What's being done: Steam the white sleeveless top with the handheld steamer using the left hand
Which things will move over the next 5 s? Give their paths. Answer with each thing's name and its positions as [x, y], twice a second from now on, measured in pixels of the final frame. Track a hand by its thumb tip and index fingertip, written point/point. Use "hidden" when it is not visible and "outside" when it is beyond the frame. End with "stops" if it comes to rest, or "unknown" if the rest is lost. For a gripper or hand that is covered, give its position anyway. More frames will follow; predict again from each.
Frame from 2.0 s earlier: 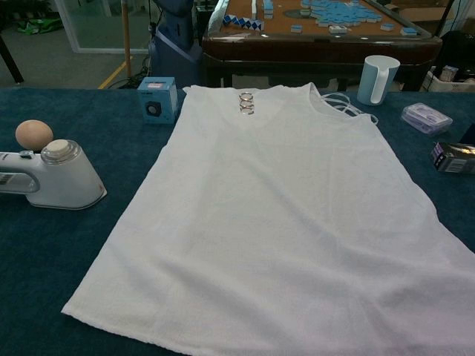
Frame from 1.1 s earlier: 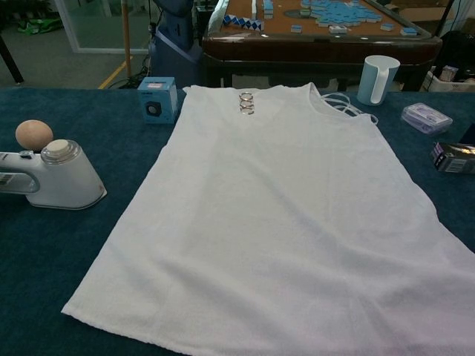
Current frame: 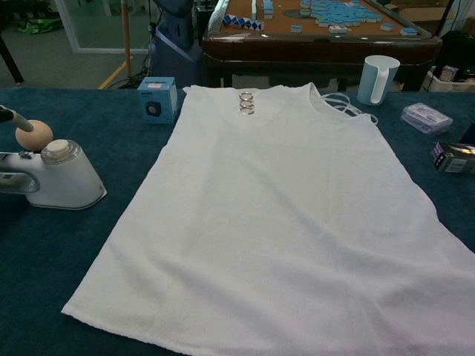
white handheld steamer: [45, 175] [43, 175] [45, 175] [51, 176] [58, 168] [63, 156] [90, 145] [143, 156] [178, 177] [197, 182] [201, 189]
left robot hand: [10, 180]/[32, 130] [19, 180]/[29, 143] [27, 178]/[28, 149] [36, 179]/[34, 150] [42, 173]/[36, 147] [51, 159]/[39, 133] [78, 150]/[66, 121] [133, 156]/[123, 126] [167, 174]/[161, 146] [187, 178]/[180, 152] [192, 185]/[184, 158]
right robot hand: outside outside outside outside outside outside outside [458, 201]/[378, 185] [400, 240]/[342, 200] [369, 264]/[319, 220] [367, 264]/[315, 232]

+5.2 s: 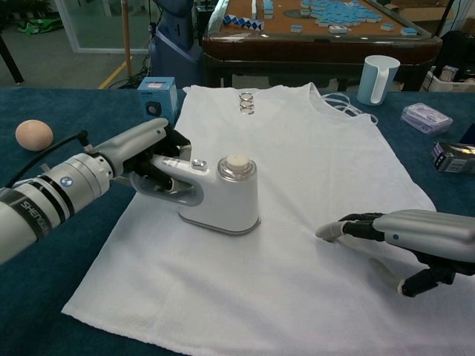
white handheld steamer: [202, 193] [201, 190] [198, 174] [211, 185] [219, 196] [187, 184] [160, 185] [161, 207] [156, 221] [133, 207] [99, 181]
left robot hand: [192, 188]/[185, 161] [191, 186]/[184, 160] [190, 171]/[181, 146] [201, 180]/[194, 155] [207, 190]/[202, 164] [176, 179]/[170, 153] [148, 181]/[143, 155] [147, 203]/[143, 176] [140, 217]/[137, 189] [116, 202]/[113, 176] [84, 175]/[78, 148]
right robot hand: [370, 260]/[316, 234] [372, 263]/[319, 237] [373, 263]/[319, 237] [375, 265]/[320, 239] [377, 269]/[321, 242] [377, 270]/[321, 244] [379, 271]/[322, 245] [384, 273]/[325, 247] [387, 274]/[328, 248] [387, 273]/[328, 246] [385, 269]/[328, 228]

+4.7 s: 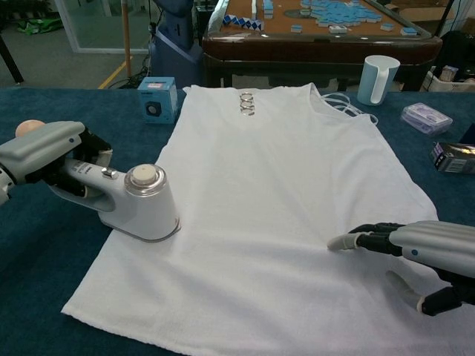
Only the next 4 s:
white handheld steamer: [122, 199] [83, 169] [55, 158] [45, 165] [42, 178] [28, 181] [13, 185] stops
left robot hand: [105, 193]/[102, 168] [70, 164]/[62, 135] [37, 157]/[28, 129] [27, 164]/[20, 138] [24, 180]/[30, 150] [9, 181]/[16, 132] [0, 183]/[1, 122] outside outside
right robot hand: [387, 272]/[328, 245] [384, 266]/[328, 217] [418, 213]/[358, 113] [457, 159]/[403, 50] [468, 156]/[415, 47] [473, 155]/[422, 43] [474, 155]/[428, 42] [474, 156]/[433, 42] outside

